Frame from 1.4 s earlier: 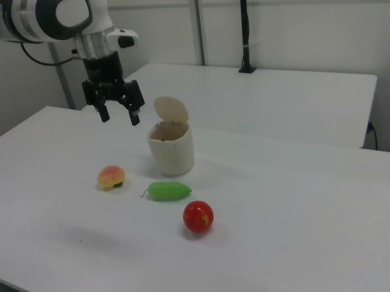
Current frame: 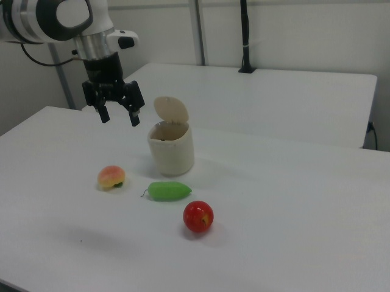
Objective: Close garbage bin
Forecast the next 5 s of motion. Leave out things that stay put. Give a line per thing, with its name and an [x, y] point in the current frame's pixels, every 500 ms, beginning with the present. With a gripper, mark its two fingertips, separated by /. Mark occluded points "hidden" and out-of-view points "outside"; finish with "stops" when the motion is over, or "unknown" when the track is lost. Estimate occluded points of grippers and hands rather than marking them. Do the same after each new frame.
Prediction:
black robot gripper: [105, 121]/[136, 125] [111, 124]/[132, 127] [117, 126]/[130, 128] [127, 123]/[136, 124] [137, 120]/[142, 120] [147, 111]/[150, 112] [158, 95]/[161, 96] [166, 84]/[170, 85] [168, 89]/[171, 90] [167, 98]/[170, 99] [164, 109]/[167, 110]

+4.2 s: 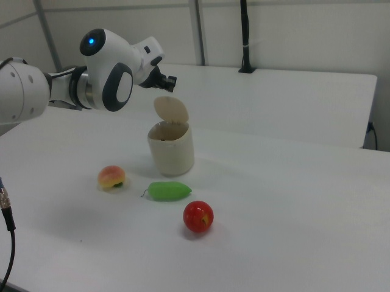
cream garbage bin lid: [171, 110] [170, 115] [169, 119] [168, 123] [169, 127] [169, 130] stops
black robot gripper: [168, 91]/[171, 91] [166, 102]/[169, 102] [164, 113]/[167, 113] [163, 122]/[166, 123] [162, 130]/[165, 131] [162, 138]/[165, 138] [162, 138]/[165, 139] [160, 134]/[163, 134] [156, 126]/[159, 127] [135, 125]/[138, 125] [116, 126]/[123, 126]

